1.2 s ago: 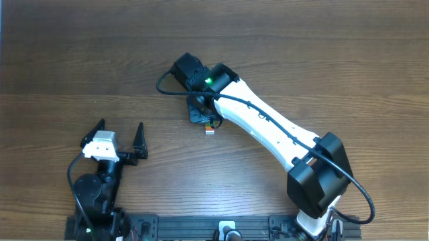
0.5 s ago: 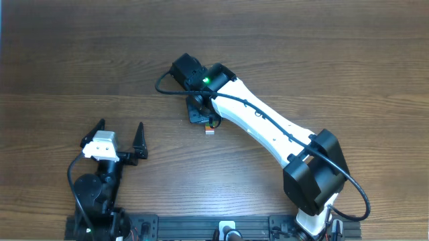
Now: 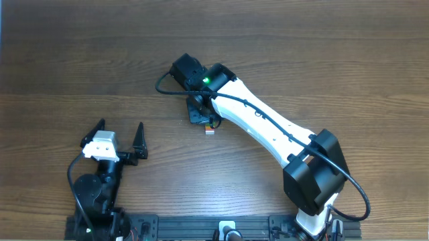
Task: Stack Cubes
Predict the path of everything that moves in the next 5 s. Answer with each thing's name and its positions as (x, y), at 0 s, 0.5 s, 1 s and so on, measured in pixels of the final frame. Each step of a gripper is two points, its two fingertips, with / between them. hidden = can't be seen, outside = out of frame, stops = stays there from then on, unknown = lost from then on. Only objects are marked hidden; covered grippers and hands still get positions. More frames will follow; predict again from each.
robot's right gripper: (205, 116)/(210, 115) (205, 117)/(211, 116) (203, 117)/(214, 115) (189, 113)/(221, 107) (221, 54)/(254, 52) (257, 51)/(294, 51) (294, 99)/(328, 106) (295, 118)/(332, 119) (294, 123)/(332, 122) (291, 124)/(328, 122) (291, 124)/(328, 122)

